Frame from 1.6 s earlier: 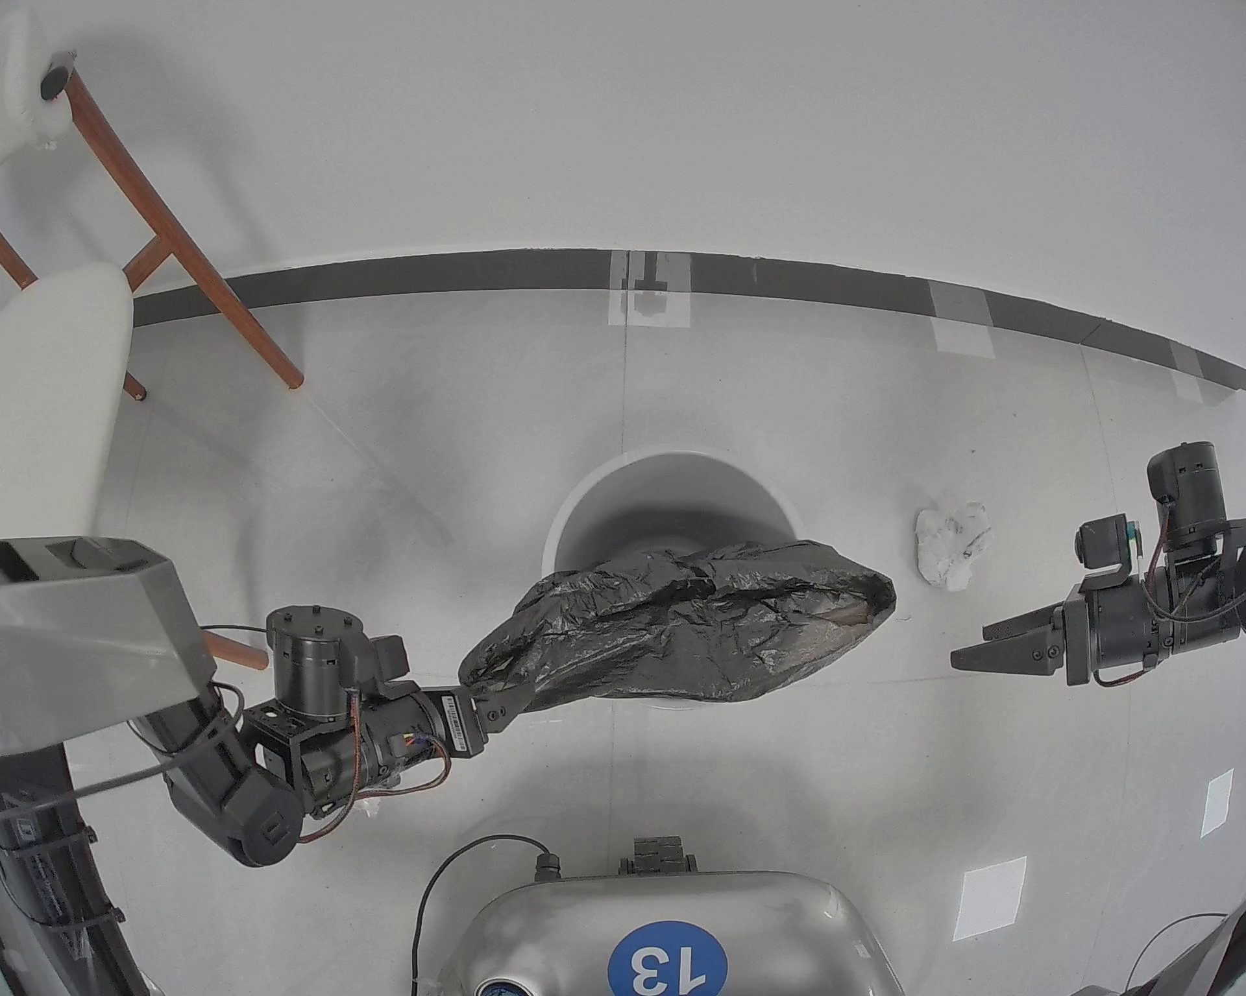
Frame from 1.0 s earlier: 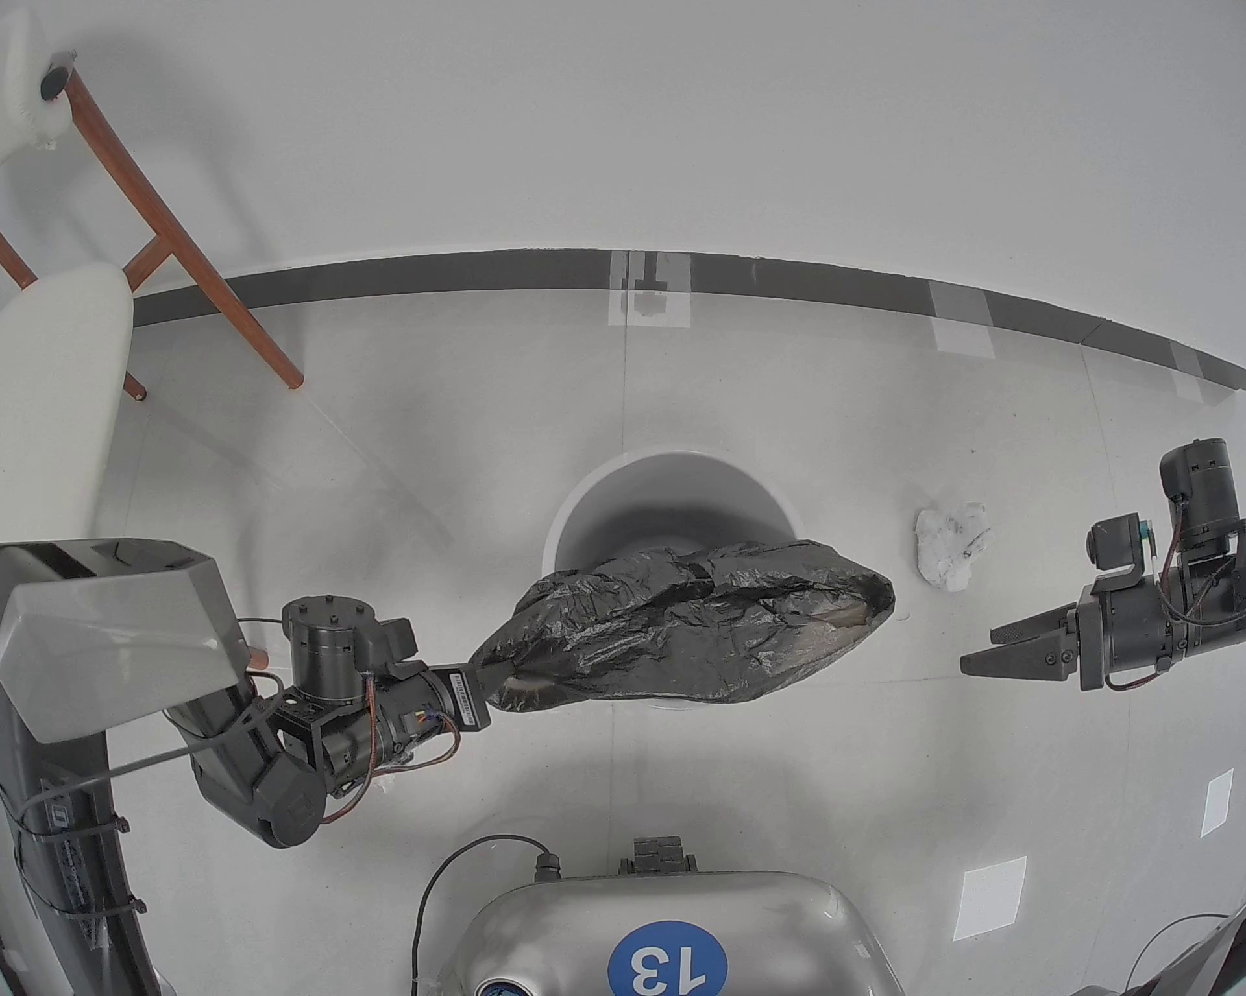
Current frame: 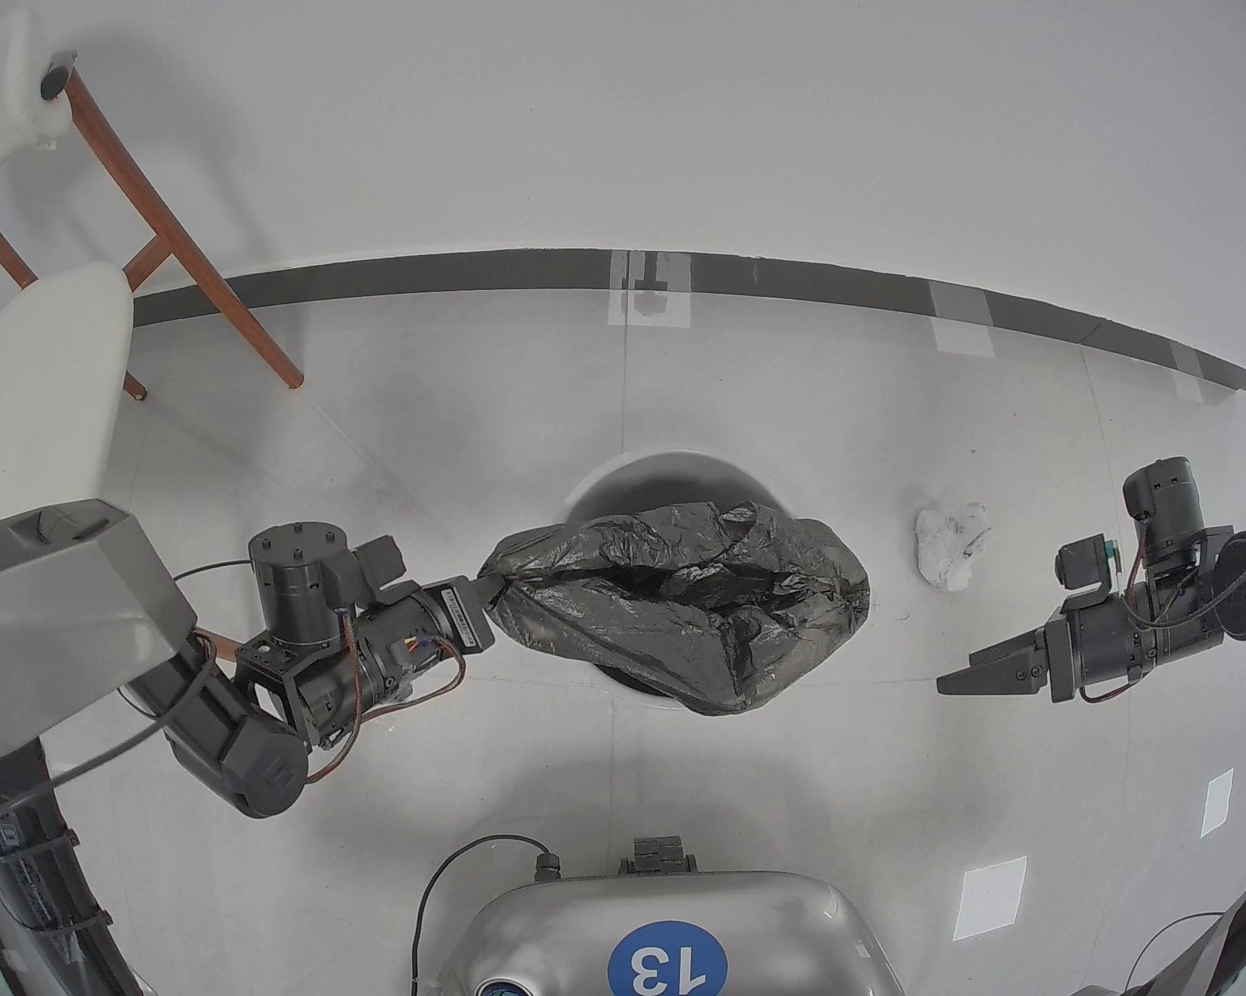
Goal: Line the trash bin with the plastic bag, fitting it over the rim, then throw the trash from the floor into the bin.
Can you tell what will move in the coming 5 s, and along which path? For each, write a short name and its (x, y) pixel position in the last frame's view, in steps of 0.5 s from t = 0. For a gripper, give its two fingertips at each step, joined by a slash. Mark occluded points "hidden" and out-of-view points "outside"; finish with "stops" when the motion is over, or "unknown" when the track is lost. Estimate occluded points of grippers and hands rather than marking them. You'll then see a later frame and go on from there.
black plastic bag: (683, 601) (683, 596) (685, 587) (686, 585) (675, 613) (671, 610) (669, 604) (667, 602) (666, 603) (666, 596) (664, 561)
round gray trash bin: (674, 578) (674, 578) (674, 578) (674, 578) (674, 578) (675, 578) (678, 578) (679, 578) (679, 579) (679, 573) (676, 540)
robot's left gripper: (500, 582)/(504, 582) (501, 530)/(505, 529) (496, 519)/(499, 518) (516, 488)/(519, 486) (470, 610)/(474, 610) (494, 556)/(497, 556) (489, 523)/(492, 522) (460, 507)/(503, 499) (397, 559)/(478, 539) (327, 608)/(413, 580) (292, 709)/(389, 704)
robot's right gripper: (943, 688)/(975, 664) (924, 716)/(957, 694) (922, 711)/(953, 688) (934, 732)/(963, 701) (941, 726)/(969, 694) (943, 723)/(971, 690) (946, 725)/(974, 692) (953, 733)/(980, 699) (960, 736)/(987, 701) (966, 744)/(993, 708) (974, 755)/(999, 716)

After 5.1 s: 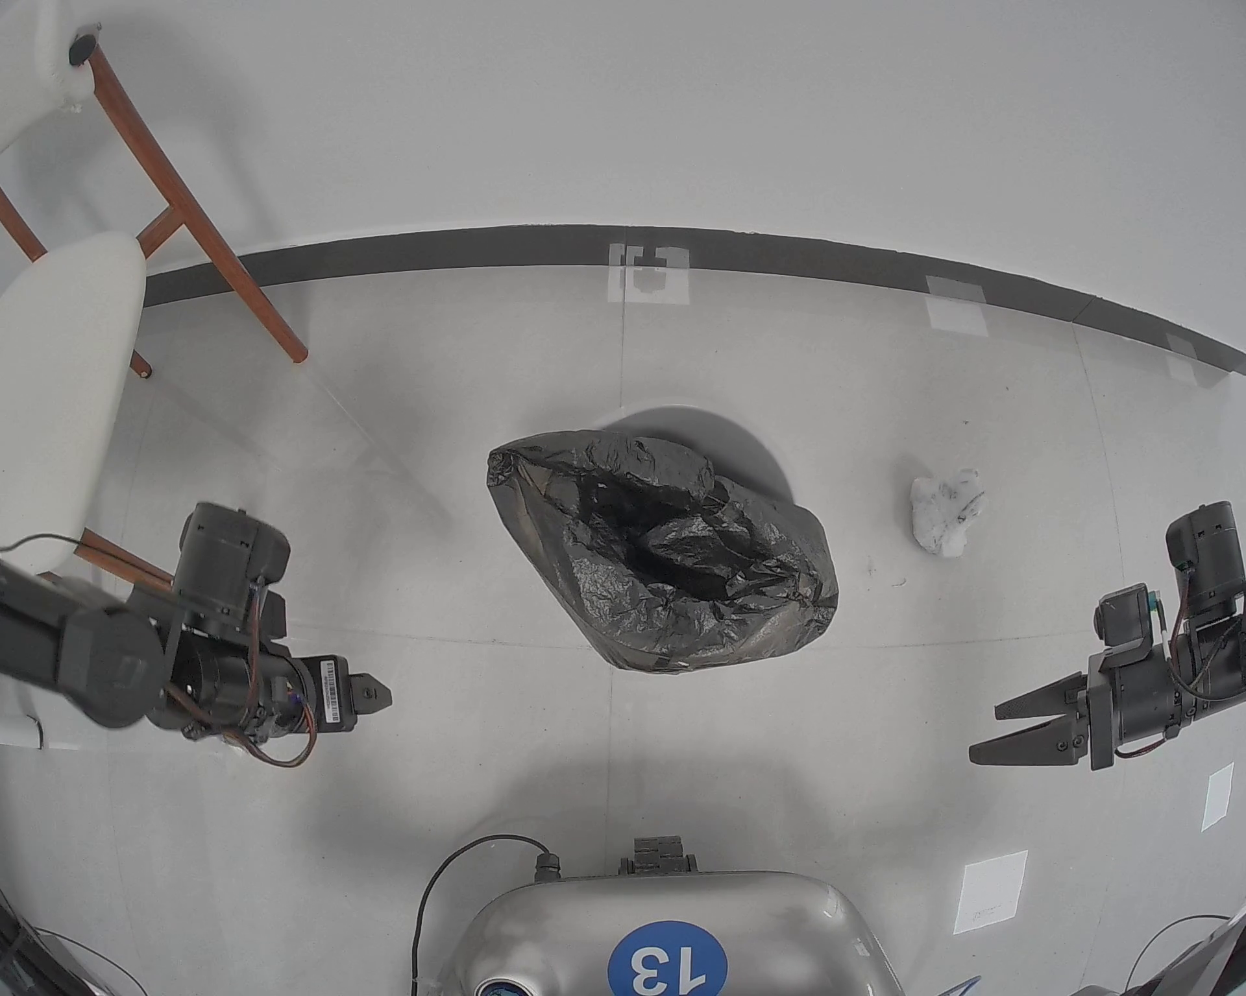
black plastic bag: (664, 554) (664, 572) (664, 589) (667, 667) (668, 683) (666, 656) (664, 644) (662, 636) (660, 630) (660, 630) (671, 612)
round gray trash bin: (676, 533) (678, 551) (679, 568) (686, 644) (687, 659) (684, 633) (681, 620) (679, 613) stops
robot's left gripper: (290, 710)/(389, 706) (306, 721)/(414, 719) (328, 644)/(439, 631) (328, 622)/(440, 605) (321, 645)/(435, 633) (324, 624)/(437, 609) (311, 631)/(423, 618) (293, 633)/(404, 619) (281, 628)/(389, 612) stops
robot's right gripper: (976, 756)/(1001, 717) (980, 764)/(1005, 726) (988, 699)/(1013, 661) (985, 657)/(1009, 619) (939, 686)/(962, 638) (841, 643)/(877, 571) (747, 639)/(783, 554) (726, 655)/(759, 571) (714, 662)/(742, 589) (738, 608)/(740, 604) (837, 512)/(839, 509)

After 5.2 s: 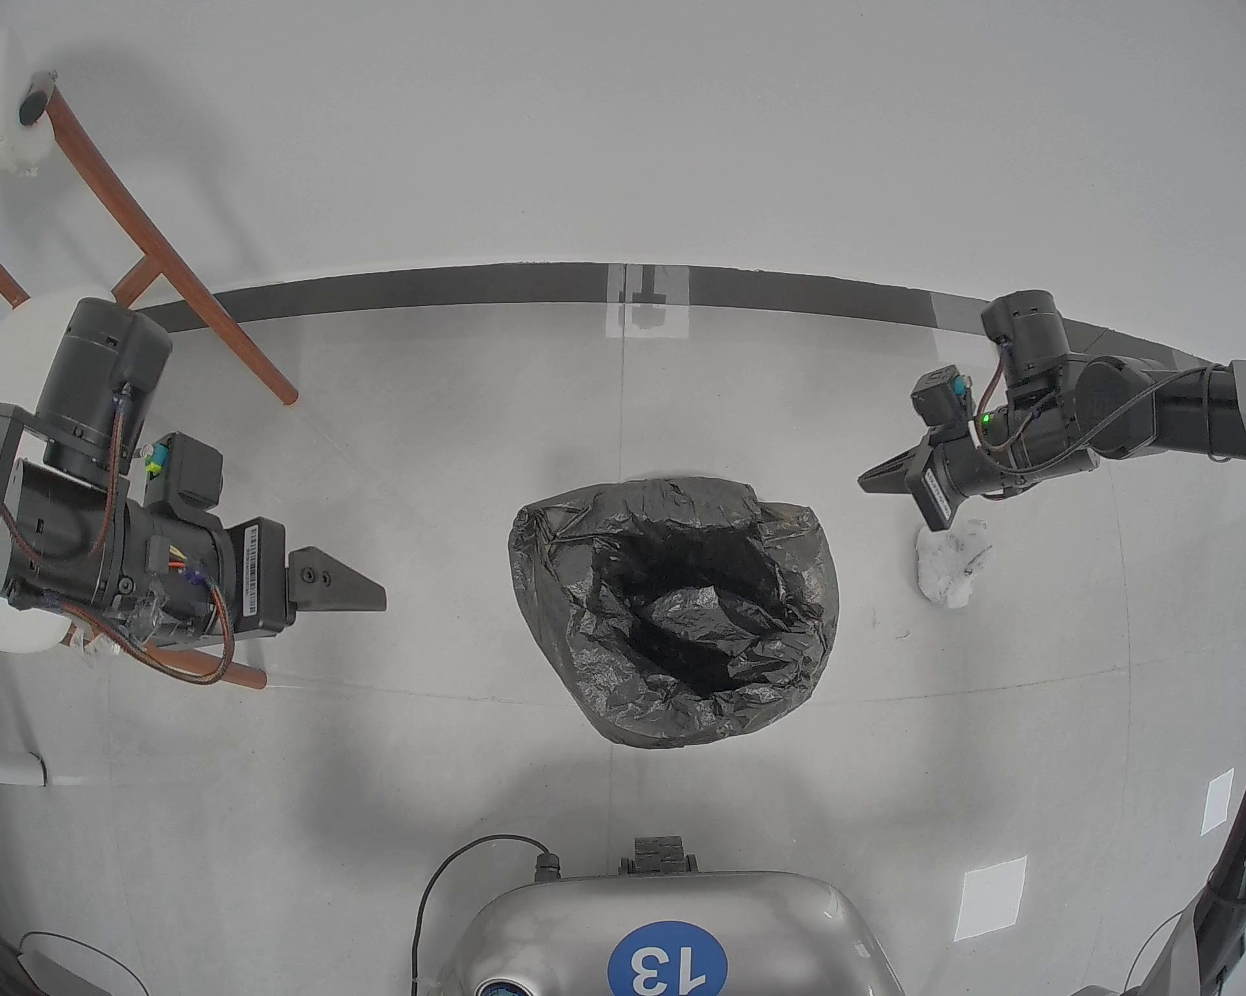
black plastic bag: (676, 605) (676, 615) (677, 624) (678, 633) (679, 641) (684, 631) (696, 593) (685, 592) (681, 593) (704, 612) (732, 636)
round gray trash bin: (677, 607) (678, 617) (679, 626) (679, 630) (679, 630) (681, 624) (685, 608) (682, 602) (681, 601) (703, 618) (729, 639)
robot's left gripper: (277, 630)/(382, 612) (278, 631)/(383, 613) (287, 600)/(391, 578) (290, 616)/(394, 597) (285, 623)/(388, 604) (280, 627)/(382, 610) (273, 629)/(375, 611) (268, 643)/(369, 627) (270, 624)/(369, 605) (304, 584)/(402, 558) (311, 577)/(409, 551)
robot's right gripper: (863, 486)/(865, 484) (861, 484)/(880, 455) (831, 508)/(873, 442) (777, 574)/(814, 500) (723, 620)/(753, 550) (742, 579)/(744, 575) (801, 471)/(803, 467) (789, 482)/(799, 466) (768, 513)/(811, 445) (721, 527)/(763, 447) (708, 576)/(745, 493)

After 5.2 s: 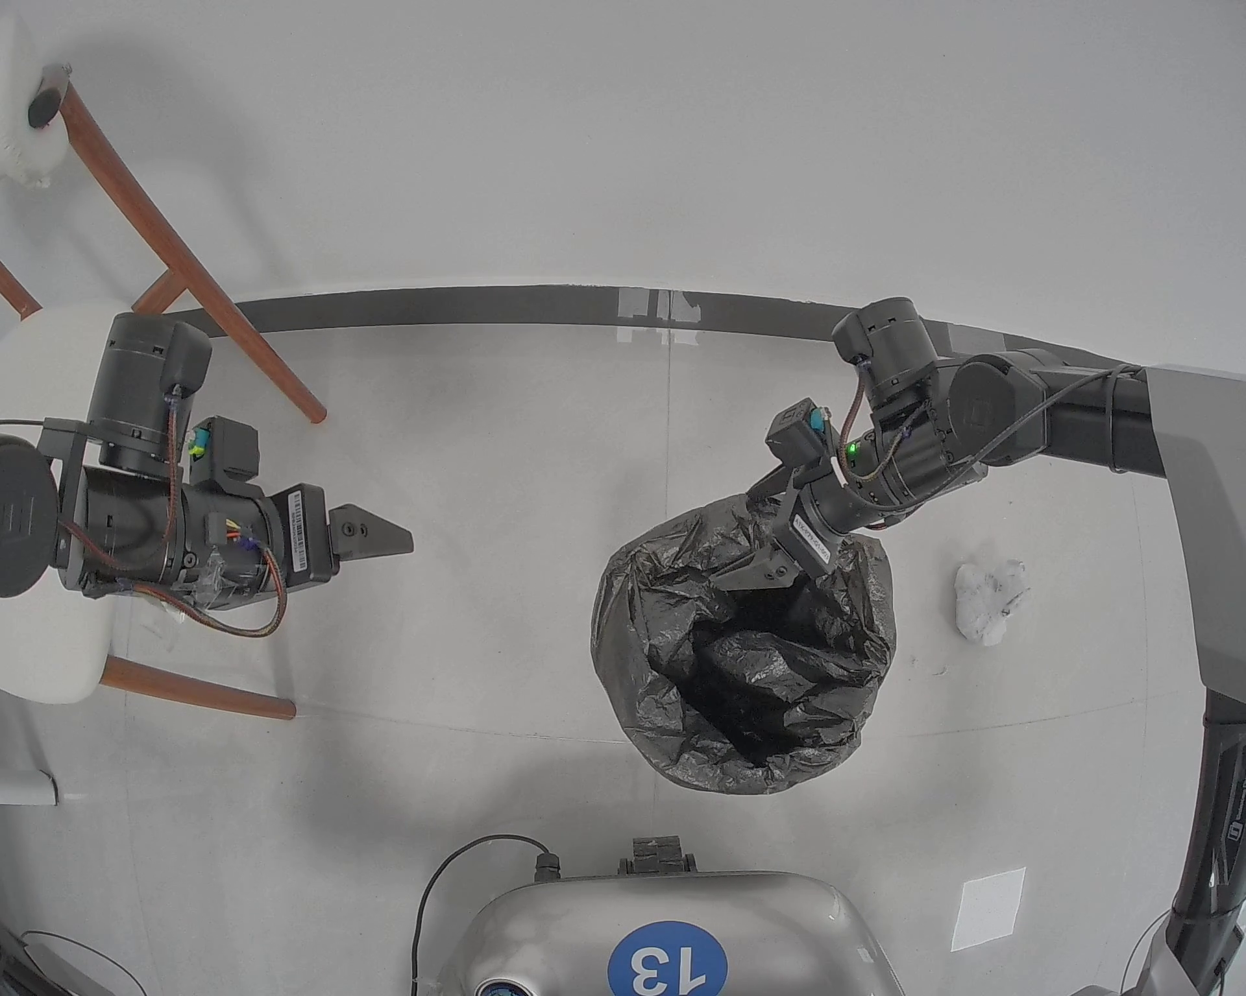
black plastic bag: (744, 646) (738, 651) (738, 655) (733, 676) (724, 701) (724, 683) (724, 666) (722, 622) (716, 555) stops
round gray trash bin: (740, 648) (737, 653) (737, 658) (732, 678) (724, 699) (723, 684) (723, 669) (720, 626) (714, 559) stops
robot's left gripper: (310, 579)/(408, 553) (300, 578)/(397, 551) (300, 580)/(397, 555) (299, 587)/(395, 562) (300, 589)/(396, 564) (294, 600)/(391, 577) (294, 645)/(392, 640) (288, 665)/(386, 663) (278, 666)/(375, 662) (272, 666)/(369, 662) (255, 661)/(350, 655)
robot's right gripper: (716, 582)/(753, 501) (720, 568)/(749, 507) (736, 531)/(738, 527) (743, 557)/(752, 541) (734, 583)/(773, 515) (765, 555)/(804, 482) (842, 629)/(879, 545) (877, 660)/(918, 569) (838, 598)/(890, 512) (704, 599)/(757, 514) (671, 598)/(727, 523)

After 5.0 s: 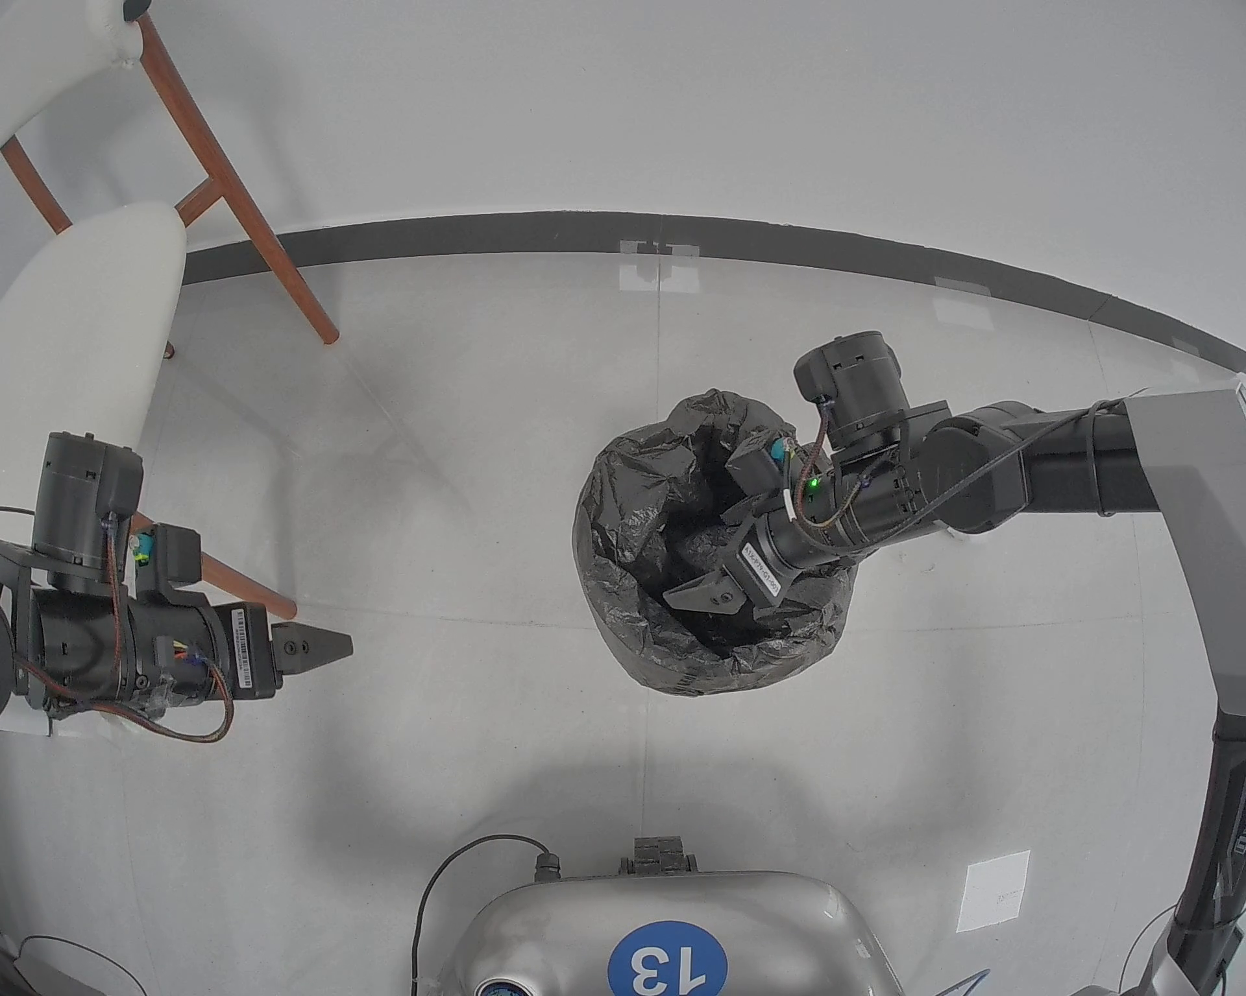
black plastic bag: (714, 547) (730, 545) (773, 549) (815, 553) (878, 607) (912, 628) stops
round gray trash bin: (713, 550) (728, 549) (770, 553) (811, 557) (874, 611) (905, 632) stops
robot's left gripper: (255, 661)/(350, 655) (261, 617)/(356, 605) (262, 610)/(356, 595) (261, 614)/(356, 600) (266, 611)/(360, 595) (262, 586)/(356, 568) (258, 587)/(351, 568) (253, 587)/(345, 567) stops
robot's right gripper: (671, 598)/(727, 523) (694, 591)/(752, 516) (698, 589)/(756, 514) (764, 541)/(767, 537) (855, 581)/(857, 577) (888, 596)/(890, 593) (893, 609)/(895, 606) (843, 607)/(845, 604) (844, 577)/(845, 574) (916, 583)/(918, 580) (929, 642)/(931, 639)

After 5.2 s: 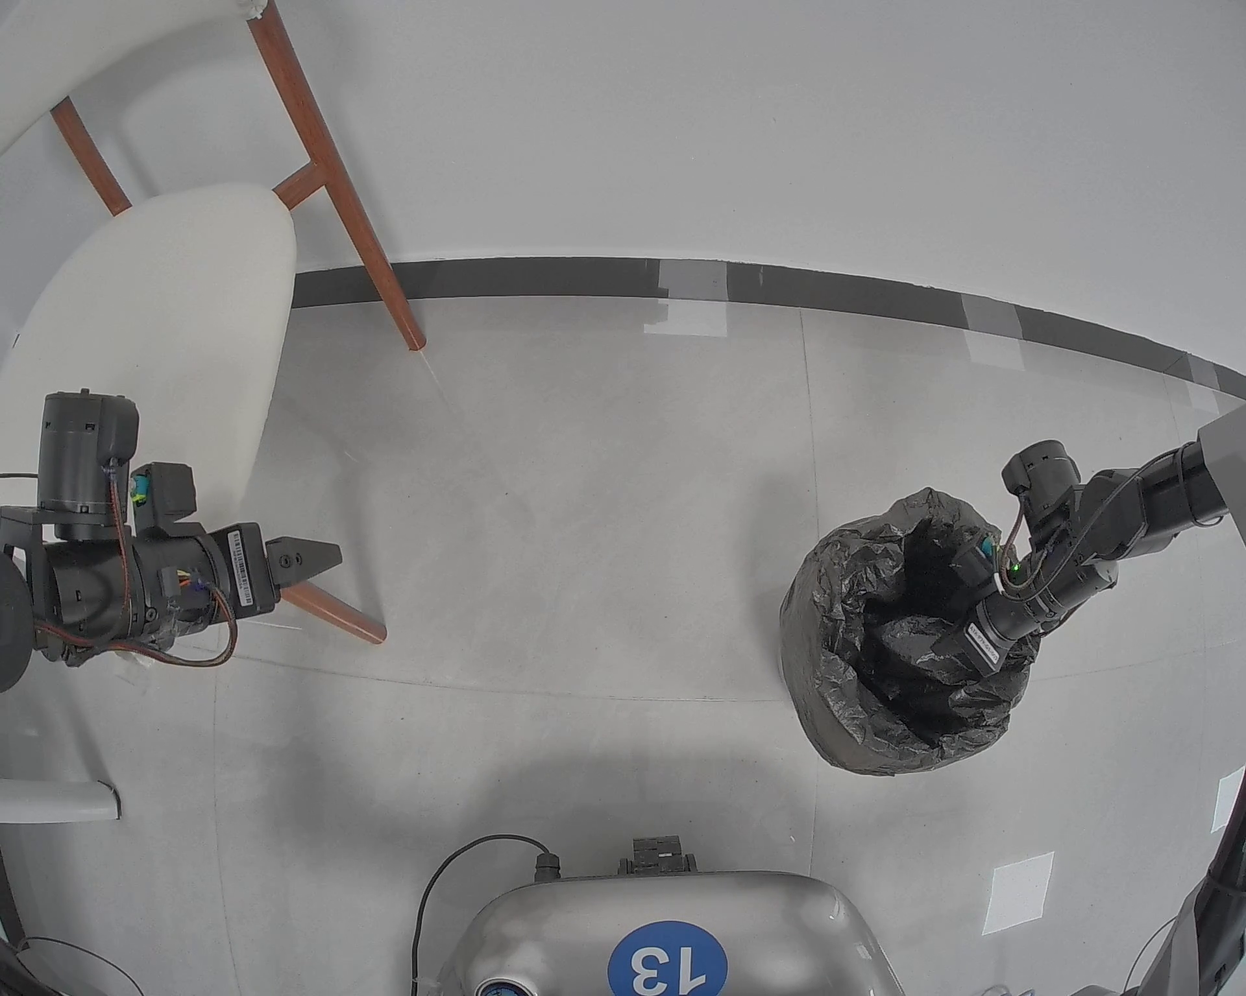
black plastic bag: (909, 636) (910, 635) (911, 635) (901, 636) (837, 644) (756, 654) (713, 661) stops
round gray trash bin: (905, 638) (906, 638) (907, 638) (897, 639) (834, 646) (755, 656) (713, 663) stops
robot's left gripper: (249, 583)/(339, 563) (256, 590)/(346, 571) (277, 629)/(369, 617) (314, 640)/(416, 641) (323, 642)/(428, 647) (324, 639)/(428, 644) (328, 640)/(433, 646) (325, 675)/(429, 686) (330, 670)/(433, 681) (333, 677)/(436, 691) (331, 684)/(434, 699)
robot's right gripper: (940, 651)/(942, 649) (961, 658)/(963, 655) (981, 576)/(983, 573) (1098, 605)/(1101, 603) (1129, 622)/(1131, 620) (1145, 619)/(1147, 617) (1115, 621)/(1117, 621) (1056, 623)/(1078, 614) (1025, 623)/(1069, 600) (1013, 600)/(1062, 569) (1008, 592)/(1057, 561)

